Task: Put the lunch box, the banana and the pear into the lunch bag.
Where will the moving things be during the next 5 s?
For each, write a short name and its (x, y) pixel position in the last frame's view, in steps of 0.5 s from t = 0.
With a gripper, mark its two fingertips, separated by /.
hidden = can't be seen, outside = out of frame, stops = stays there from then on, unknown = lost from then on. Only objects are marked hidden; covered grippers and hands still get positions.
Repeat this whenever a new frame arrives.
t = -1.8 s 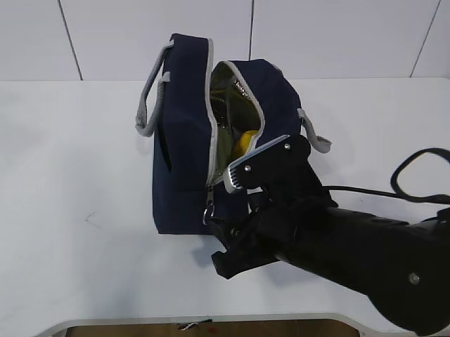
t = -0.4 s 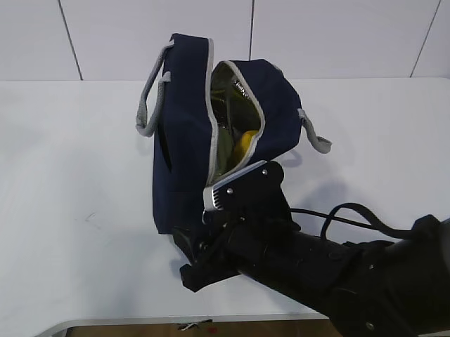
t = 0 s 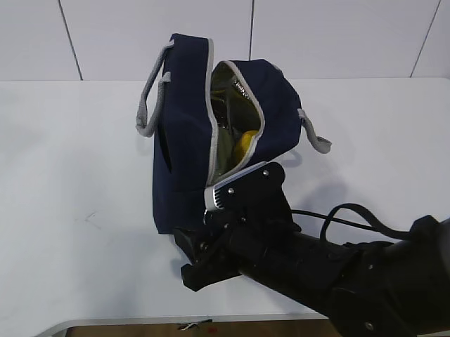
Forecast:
robot's right gripper: (179, 235)/(213, 215) (186, 242)/(219, 223) (184, 240)/(217, 222) (181, 238)/(213, 219) (166, 242)/(200, 220) (161, 251)/(196, 229) (185, 242)/(220, 223) (195, 237)/(230, 219) (195, 230)/(230, 213) (182, 233)/(216, 213) (181, 228)/(215, 209)

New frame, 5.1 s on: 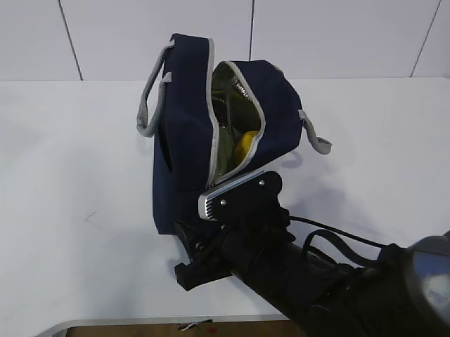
navy and white lunch bag: (217, 138) (217, 138) (217, 138) (217, 138) (217, 138) (217, 138) (218, 138) (217, 139) (212, 142) (195, 157) (185, 162)
robot's left gripper: outside outside outside outside outside outside outside outside outside outside (34, 167)/(46, 181)
robot's right gripper: (181, 228)/(215, 209) (182, 232)/(216, 213) (185, 230)/(213, 215) (192, 227)/(211, 217) (199, 224)/(210, 218) (208, 219)/(209, 219) (204, 207)/(205, 206) (212, 200)/(213, 199) (191, 170)/(192, 170) (149, 147)/(150, 146) (133, 148)/(135, 147)

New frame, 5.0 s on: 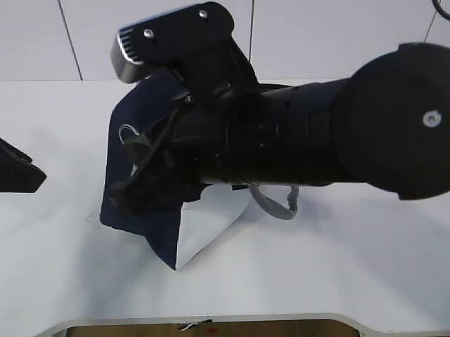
robot's left gripper: (29, 166)/(41, 179) (70, 169)/(86, 191) (100, 161)/(115, 182) (123, 167)/(126, 171) (118, 175)/(119, 175) (117, 173)/(117, 174) (114, 179)/(114, 180) (112, 182)/(112, 183) (116, 183)/(116, 183) (119, 132)/(133, 144) (139, 71)/(153, 77)
robot's right gripper: (134, 149)/(135, 148) (133, 150)/(135, 149) (131, 148)/(132, 147) (130, 145)/(132, 144) (139, 124)/(140, 123) (164, 77)/(166, 76) (177, 64)/(179, 63) (234, 33)/(236, 33) (241, 39)/(242, 39) (236, 46)/(237, 45) (235, 51)/(236, 51)

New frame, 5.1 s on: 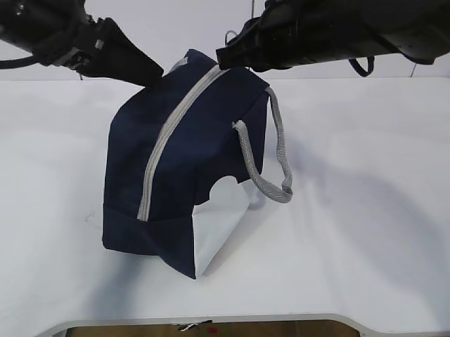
navy and white lunch bag: (186, 161) (184, 163) (176, 162) (166, 161) (155, 160) (147, 161) (141, 163) (139, 169) (139, 173) (137, 173) (134, 175)
robot's left gripper: (147, 73)/(162, 78) (167, 92)/(177, 92) (166, 104)/(167, 104) (143, 104)/(144, 104) (125, 93)/(126, 94) (120, 87)/(121, 88) (117, 86)/(117, 87) (115, 76)/(125, 80) (131, 68)/(153, 68) (156, 81)/(160, 81) (156, 90)/(156, 90)
robot's right gripper: (235, 51)/(236, 51) (234, 58)/(235, 58) (232, 61)/(233, 61) (219, 45)/(220, 44) (230, 40)/(231, 40) (243, 72)/(244, 72) (238, 96)/(239, 95) (233, 87)/(234, 86) (229, 78)/(230, 78) (228, 82)/(229, 82) (230, 98)/(231, 97)

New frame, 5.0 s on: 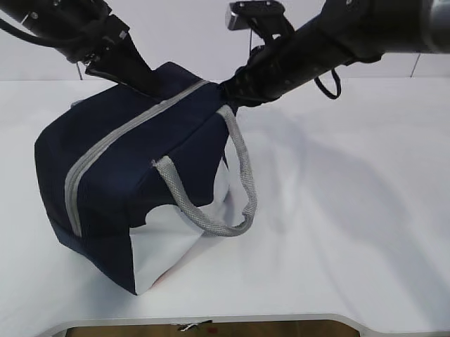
robot's left gripper: (156, 90)/(156, 90) (154, 92)/(154, 92) (152, 95)/(153, 95) (150, 96)/(154, 95) (145, 96)/(159, 96) (121, 53)/(140, 52) (61, 30)/(86, 31) outside outside stops
robot's right gripper: (230, 103)/(231, 103) (229, 114)/(230, 114) (220, 111)/(220, 110) (213, 97)/(217, 96) (208, 75)/(225, 71) (228, 53)/(245, 45) (286, 64)/(304, 52) (335, 39)/(358, 27) outside outside outside

